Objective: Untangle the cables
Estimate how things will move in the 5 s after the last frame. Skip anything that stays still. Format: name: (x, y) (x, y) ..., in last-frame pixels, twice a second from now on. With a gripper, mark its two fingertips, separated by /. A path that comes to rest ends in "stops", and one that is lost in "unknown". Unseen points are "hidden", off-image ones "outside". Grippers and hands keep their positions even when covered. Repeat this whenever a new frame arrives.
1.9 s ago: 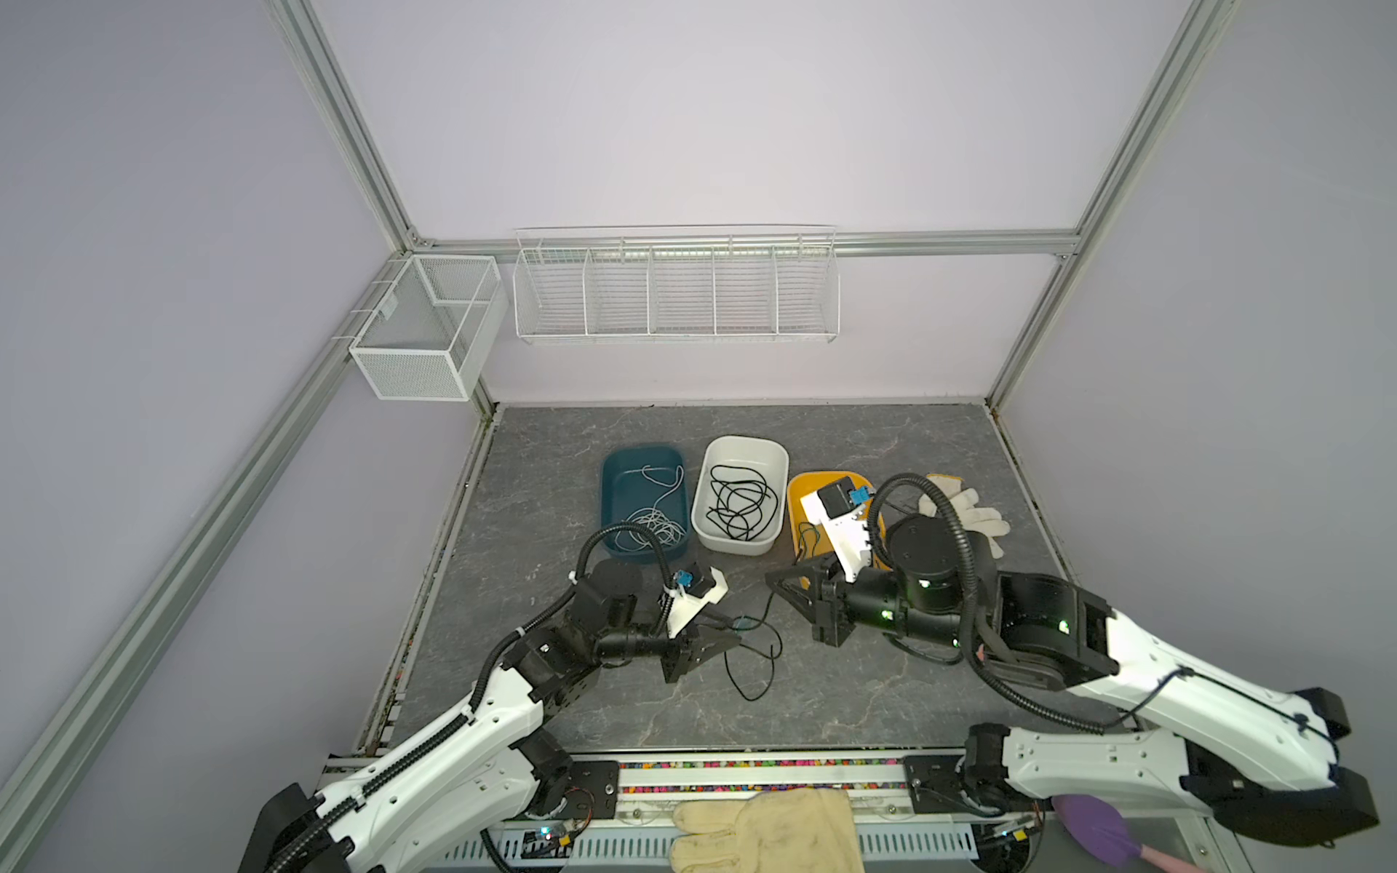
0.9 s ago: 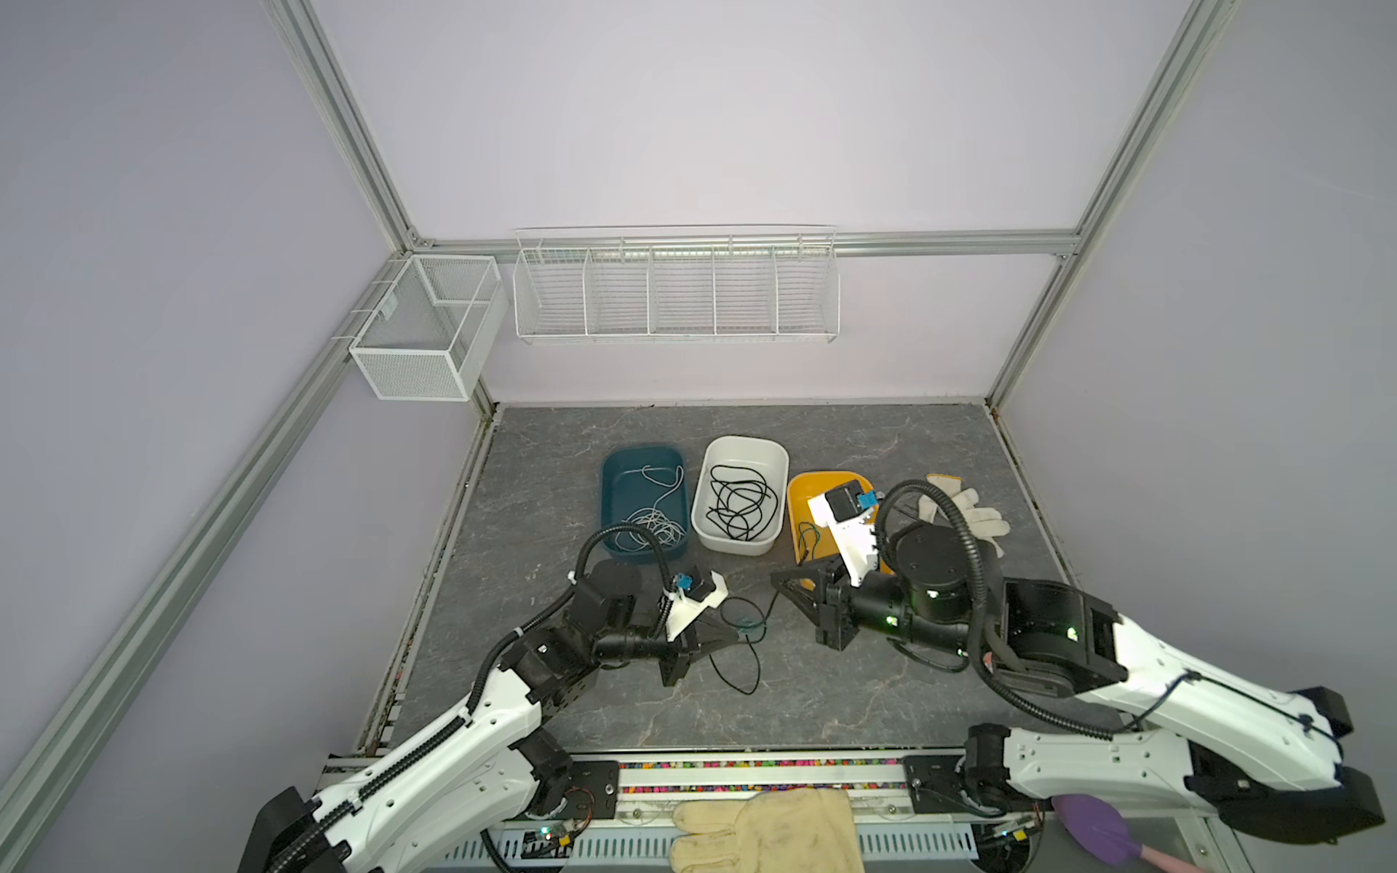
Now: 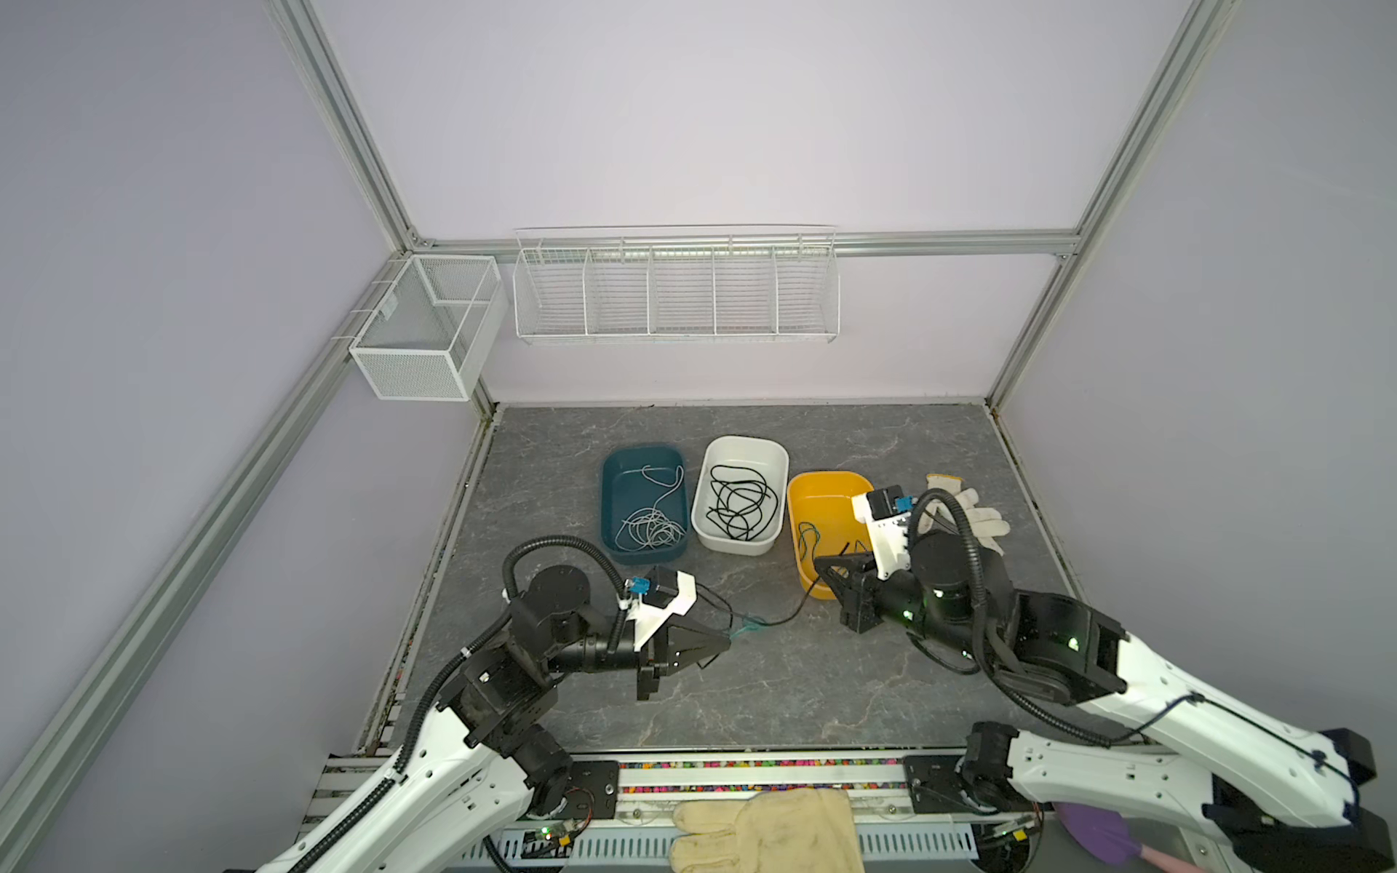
black cable: (742, 615) (812, 587) (810, 602) (803, 600) (789, 578) (775, 557) (749, 499) (744, 461) (738, 478) (740, 488) (740, 493)
green cable: (747, 626) (747, 655) (714, 609) (682, 590) (686, 592) (690, 594) (698, 599) stops
robot's left gripper: (727, 640)/(728, 643) (724, 662)/(724, 665) (698, 627)/(699, 630) (675, 599)/(677, 602) (682, 607)/(684, 609) (687, 612)/(688, 614) (692, 619)/(693, 621) stops
robot's right gripper: (818, 565)/(819, 565) (828, 552)/(830, 551) (838, 568)/(839, 568) (830, 557)/(832, 557) (824, 525)/(826, 524) (812, 478)/(813, 477) (792, 395)/(793, 394) (768, 371)/(769, 371) (753, 416)/(754, 416) (767, 437)/(768, 437) (760, 465)/(762, 465)

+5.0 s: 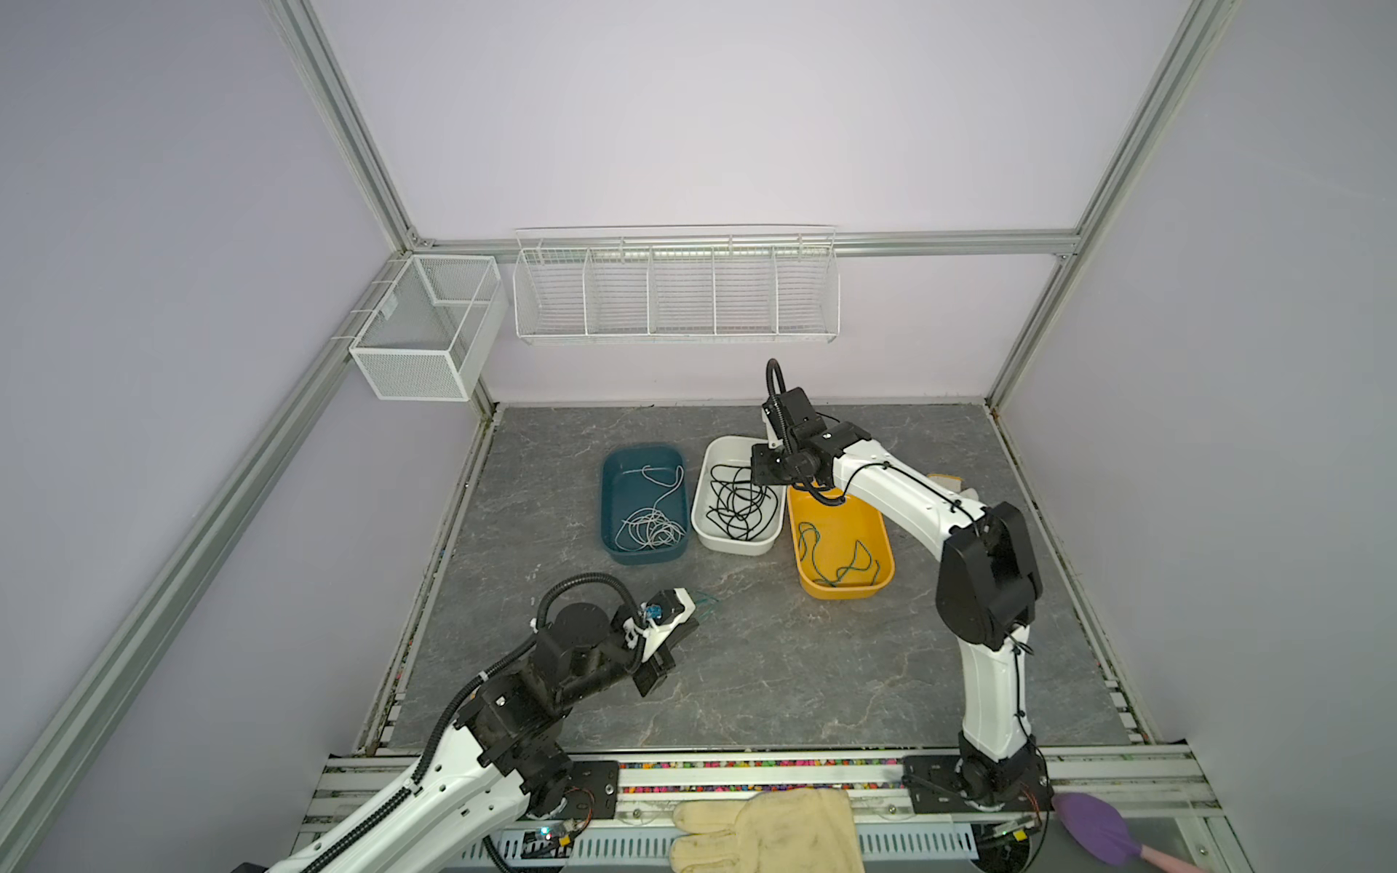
green cable: (703, 605) (703, 605) (703, 605) (703, 605) (703, 605) (704, 606) (707, 604) (719, 594) (738, 590) hidden (845, 561)
robot's left gripper: (694, 622)/(696, 625) (694, 623)/(696, 625) (695, 623)/(696, 626) (695, 623)/(696, 626) (695, 624)/(697, 627) (697, 628)/(699, 631) (695, 628)/(696, 630) (705, 616)/(707, 619) (735, 593)/(737, 595) (805, 541)/(806, 543) (866, 527)/(867, 529)
robot's right gripper: (760, 465)/(762, 465) (746, 494)/(747, 494) (735, 498)/(737, 498) (735, 485)/(748, 484) (737, 478)/(772, 474) (776, 510)/(820, 500) (848, 579)/(894, 564) (885, 611)/(933, 595) (890, 636)/(935, 619) stops

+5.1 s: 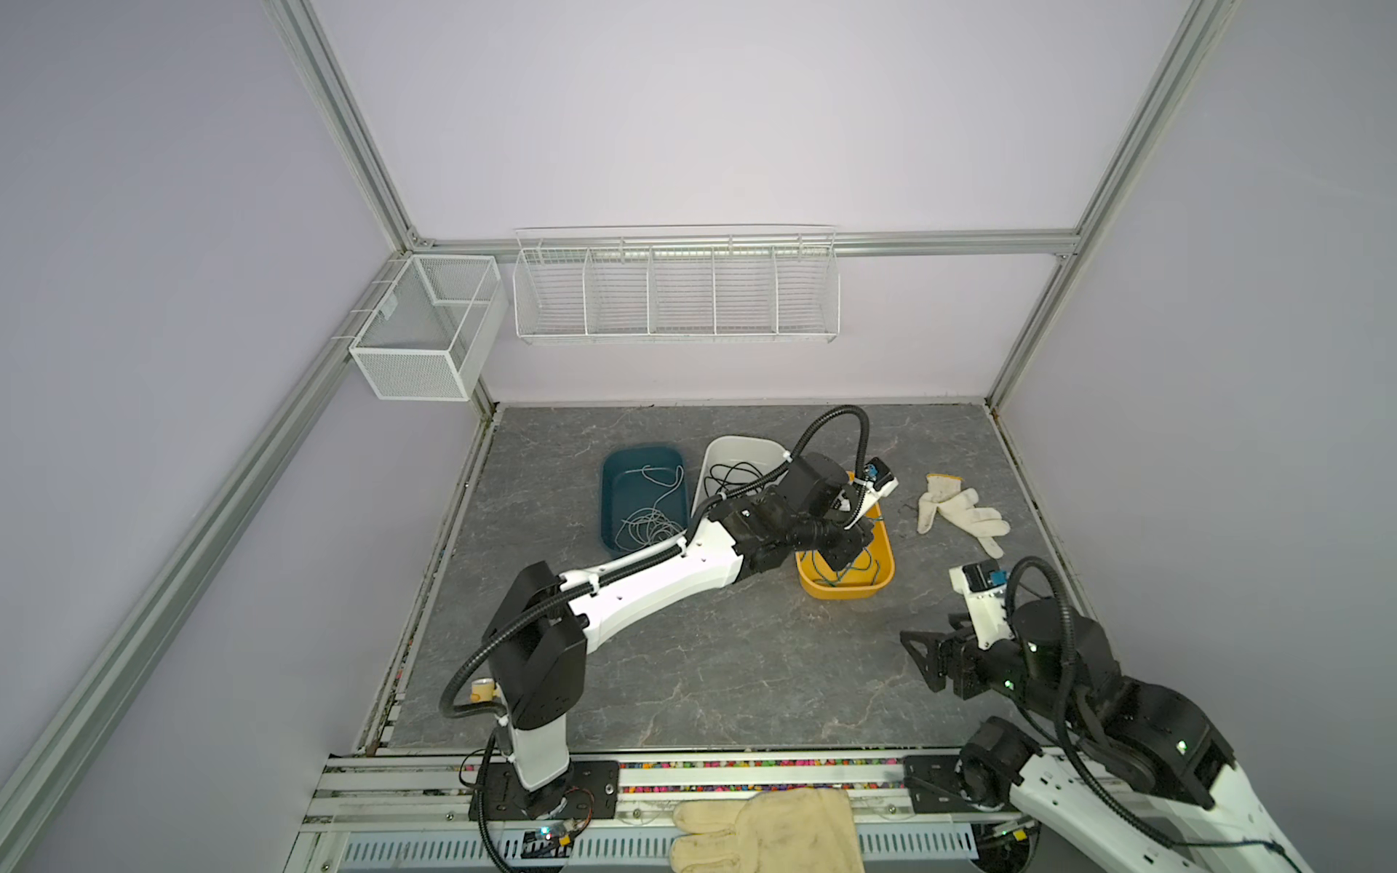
robot's left gripper: (870, 526)/(872, 529) (870, 535)/(871, 537) (870, 539)/(871, 540) (867, 538)/(868, 540) (862, 534)/(871, 542) (854, 511)/(872, 530) (838, 446)/(881, 491) (749, 437)/(806, 480) (610, 496)/(677, 513) (550, 543)/(615, 540) (510, 551)/(572, 538)
robot's right gripper: (902, 633)/(947, 618) (912, 633)/(957, 618) (915, 632)/(960, 617) (915, 632)/(961, 618) (917, 632)/(962, 618) (917, 631)/(963, 618) (920, 629)/(966, 616) (928, 621)/(976, 614) (901, 595)/(951, 585) (884, 551)/(937, 546) (924, 517)/(976, 527)

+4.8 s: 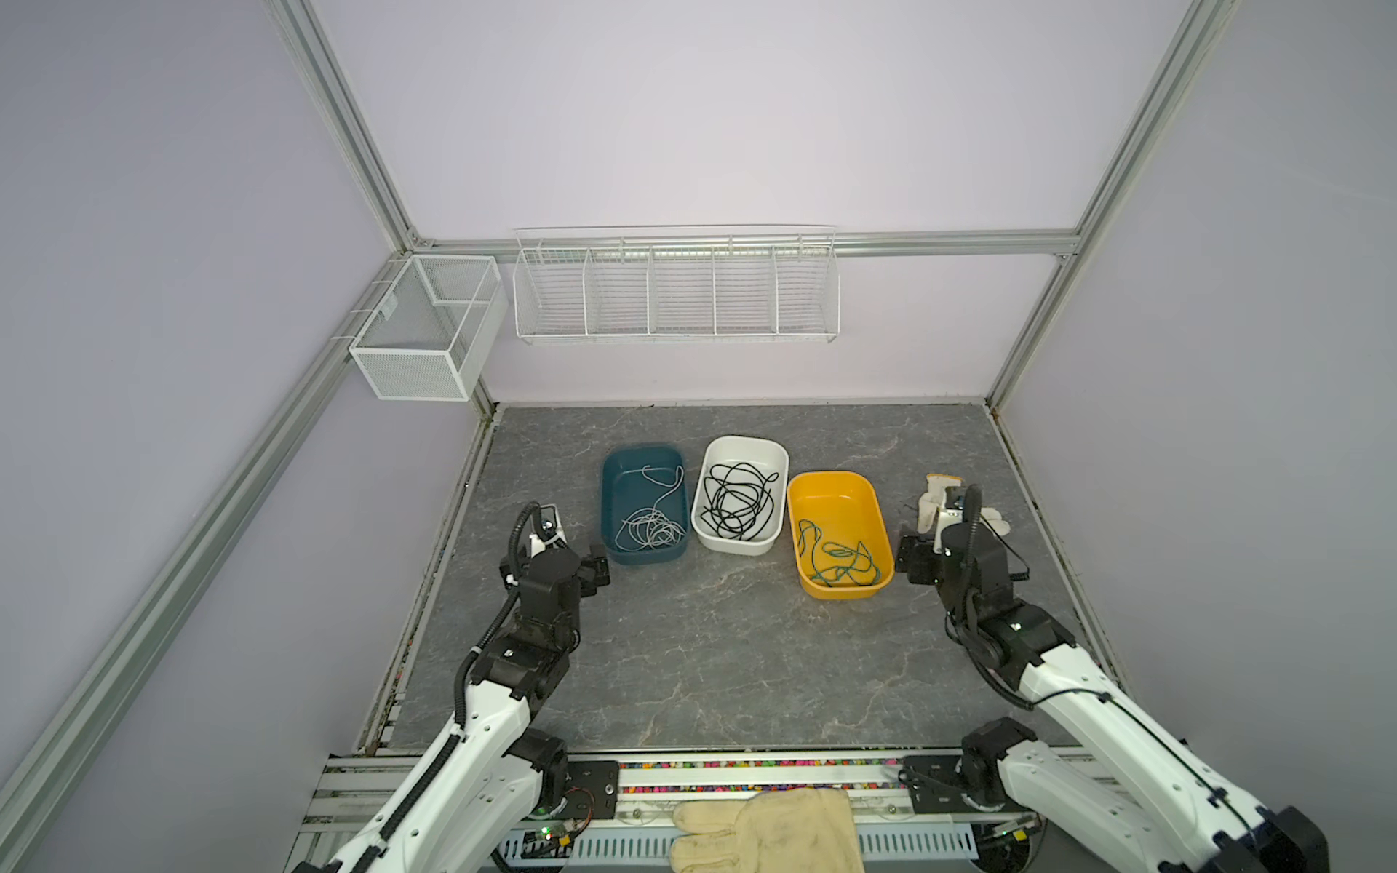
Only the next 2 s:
robot's left gripper: (525, 548)/(588, 537) (501, 539)/(560, 523) (523, 533)/(578, 521) (516, 522)/(571, 508) (516, 522)/(571, 507)

